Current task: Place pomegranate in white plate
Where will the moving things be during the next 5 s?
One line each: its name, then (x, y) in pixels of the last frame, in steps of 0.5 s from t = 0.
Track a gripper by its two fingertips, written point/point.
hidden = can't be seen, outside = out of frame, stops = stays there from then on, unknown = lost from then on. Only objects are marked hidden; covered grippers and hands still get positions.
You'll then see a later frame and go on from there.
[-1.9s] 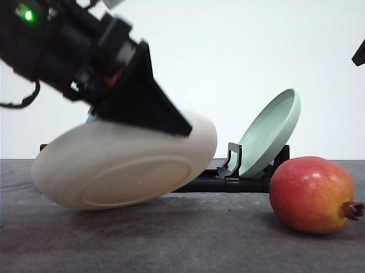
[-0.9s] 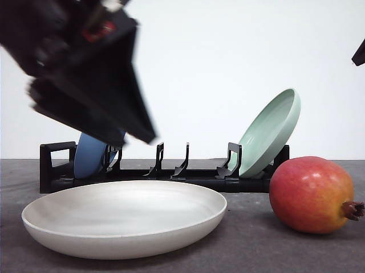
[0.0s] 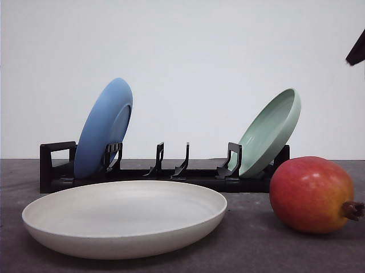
red pomegranate: (313, 195) (313, 195) (311, 195) (319, 195) (260, 165) (181, 159) (145, 178) (143, 178) (144, 185) (142, 188) (141, 190)
robot's right gripper: (354, 64)/outside (307, 110)/(352, 129) (289, 185)/(342, 192) (296, 205)/(332, 209) (274, 162)/(306, 166) (146, 164)/(179, 169) (117, 189)/(155, 190) (115, 188)/(154, 190) (110, 197)/(157, 198) (95, 126)/(144, 137) (222, 109)/(255, 130)

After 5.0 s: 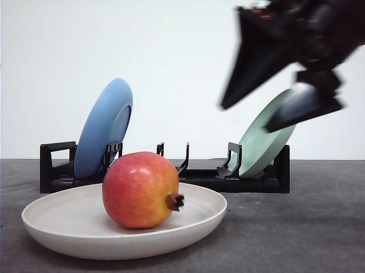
robot's right gripper: (240, 106)/(273, 126) (322, 74)/(359, 96) (339, 83)/(340, 83) (339, 83)/(340, 83) (339, 83)/(340, 83) (339, 83)/(340, 83) (334, 77)/(335, 78) (328, 71)/(329, 71) outside outside outside

